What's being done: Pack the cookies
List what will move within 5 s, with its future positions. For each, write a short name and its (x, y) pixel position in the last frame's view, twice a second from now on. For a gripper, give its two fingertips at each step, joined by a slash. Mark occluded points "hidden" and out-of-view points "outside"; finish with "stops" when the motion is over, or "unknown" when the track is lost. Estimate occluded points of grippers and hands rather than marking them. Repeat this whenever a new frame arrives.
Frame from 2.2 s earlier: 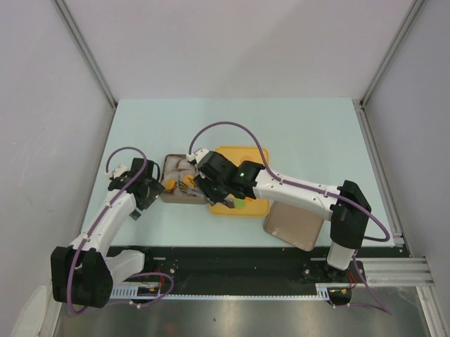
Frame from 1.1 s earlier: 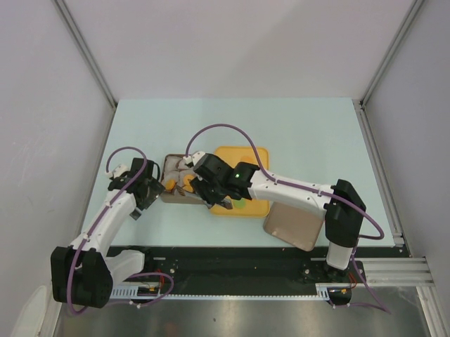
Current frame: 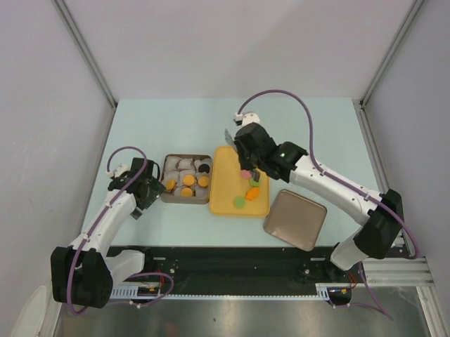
metal tongs: (240, 153) (296, 137) (301, 142) (302, 149) (306, 150) (308, 150) (308, 150) (308, 150) (308, 150) (308, 150) (310, 141)
brown square tin lid: (295, 220) (295, 220) (295, 220) (295, 220) (295, 220) (295, 220) (295, 220) (295, 220) (295, 220) (298, 211) (299, 191)
robot's left gripper: (141, 212)/(158, 194) (146, 210)/(164, 193) (153, 206)/(172, 191) (156, 203)/(175, 189) (157, 202)/(177, 189) (164, 201)/(184, 189) (167, 199)/(188, 188) (174, 199)/(195, 191) (178, 198)/(200, 191) (182, 198)/(205, 193) (183, 197)/(206, 193)
robot's right gripper: (241, 159)/(245, 158) (290, 135)/(294, 136) (301, 147)/(305, 148) (301, 154)/(306, 155) (297, 157)/(318, 163) (269, 167)/(286, 168) (300, 190)/(312, 195) (310, 205)/(321, 213) (312, 201)/(323, 210) (311, 193)/(322, 201) (311, 173)/(321, 180)

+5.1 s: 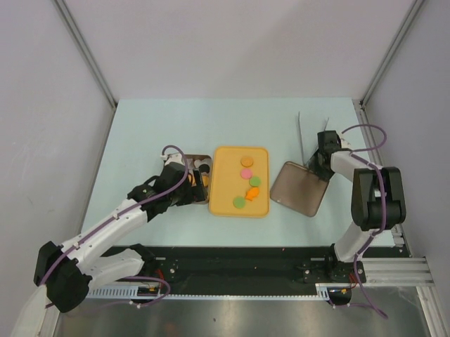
brown square tin lid: (300, 189) (300, 185) (300, 185) (300, 184) (300, 183) (294, 168) (267, 165) (251, 169) (240, 171) (238, 172) (229, 166)
robot's left gripper: (183, 197)/(206, 193) (183, 197)/(206, 193) (184, 195)/(207, 191) (184, 195)/(207, 191) (184, 195)/(207, 191) (184, 197)/(207, 192) (198, 175)/(221, 173) (209, 164)/(229, 165) (217, 168)/(230, 170) (226, 168)/(227, 168) (218, 162)/(219, 162)
robot's right gripper: (311, 170)/(320, 177) (319, 154)/(329, 163) (324, 183)/(334, 190) (322, 191)/(328, 194) (325, 190)/(325, 190) (326, 179)/(326, 179) (289, 171)/(289, 171) (278, 171)/(278, 171) (266, 169)/(266, 169) (265, 170)/(266, 170) (278, 148)/(299, 154)

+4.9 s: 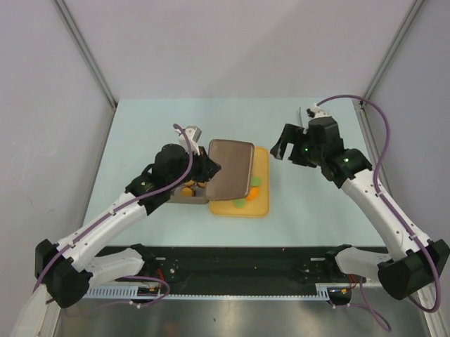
brown square tin lid: (230, 170) (227, 145) (233, 156) (233, 161) (233, 163) (236, 164) (241, 151) (233, 143) (213, 146) (214, 144) (241, 124)
robot's left gripper: (219, 166)/(220, 166) (219, 153)/(221, 154) (228, 159)/(229, 160) (238, 172)/(238, 173) (238, 173)/(238, 174) (237, 172)/(239, 177) (210, 156)/(222, 168) (164, 158)/(185, 168) (126, 159)/(156, 158) (131, 150)/(166, 149) (160, 115)/(190, 113)
robot's right gripper: (272, 151)/(294, 156) (281, 143)/(298, 152) (270, 138)/(286, 147) (263, 138)/(275, 145) (247, 151)/(256, 155) (246, 150)/(247, 150) (256, 136)/(257, 137) (250, 117)/(250, 118) (225, 125)/(225, 126) (223, 130)/(223, 131) (254, 108)/(255, 108)

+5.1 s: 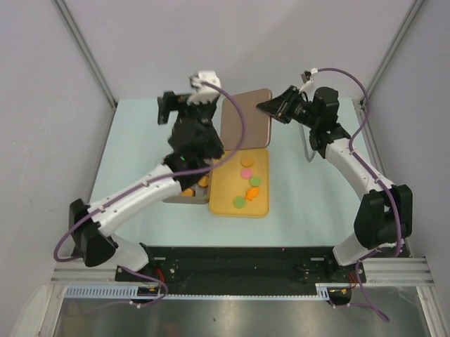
brown square tin lid: (246, 120) (232, 134) (216, 148) (206, 159) (203, 165) (199, 172) (194, 177) (192, 176) (189, 177) (187, 176) (192, 176)
robot's left gripper: (158, 97)/(190, 94) (132, 119)/(160, 111) (146, 152)/(156, 145) (143, 153)/(155, 142) (143, 155)/(156, 144) (145, 155)/(157, 145) (145, 156)/(158, 145) (146, 157)/(159, 147) stops
robot's right gripper: (258, 106)/(258, 107) (243, 121)/(243, 122) (228, 132)/(228, 133) (219, 146)/(219, 147) (217, 153)/(217, 154) (215, 160)/(215, 161) (209, 165)/(209, 167) (208, 166)/(209, 167) (206, 168)/(207, 169) (203, 163)/(206, 169) (212, 167)/(219, 172)

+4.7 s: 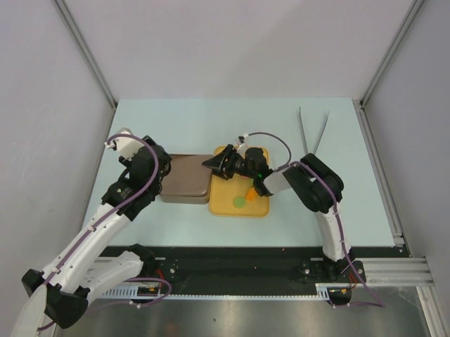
brown square tin lid: (186, 176) (196, 176) (200, 177) (198, 179) (193, 181) (189, 182) (189, 179) (190, 178) (192, 176) stops
robot's left gripper: (147, 157)/(160, 147) (147, 158)/(161, 147) (148, 159)/(162, 148) (148, 161)/(162, 151) (148, 162)/(162, 151) (147, 162)/(161, 151) (147, 163)/(161, 152) (146, 163)/(161, 152) (140, 167)/(140, 167) (142, 177)/(142, 177) (152, 191)/(152, 191)
robot's right gripper: (203, 163)/(208, 169) (218, 171)/(225, 175) (219, 172)/(225, 175) (211, 172)/(217, 176) (208, 170)/(210, 172) (204, 165)/(205, 167) (203, 160)/(203, 161) (206, 161)/(206, 162) (209, 158)/(209, 160) stops

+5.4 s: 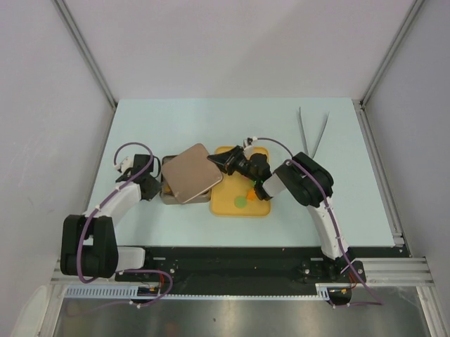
square cookie tin: (186, 179) (190, 178) (191, 178) (191, 178) (191, 178) (191, 178) (191, 179) (192, 180) (193, 180) stops
robot's left gripper: (156, 192)/(156, 192) (162, 191)/(162, 191) (162, 191)/(162, 191) (163, 189)/(163, 189) (163, 189)/(163, 189) (163, 188)/(163, 188) (163, 186)/(163, 186) (164, 184)/(164, 184) (164, 181)/(164, 181) stops
robot's right gripper: (208, 157)/(208, 158) (206, 161)/(206, 162) (207, 160)/(209, 164) (217, 163)/(221, 167) (213, 167)/(217, 169) (211, 168)/(215, 170) (208, 166)/(214, 170) (209, 170)/(215, 173) (210, 170)/(216, 173) (212, 165)/(218, 168) (211, 167)/(219, 170)

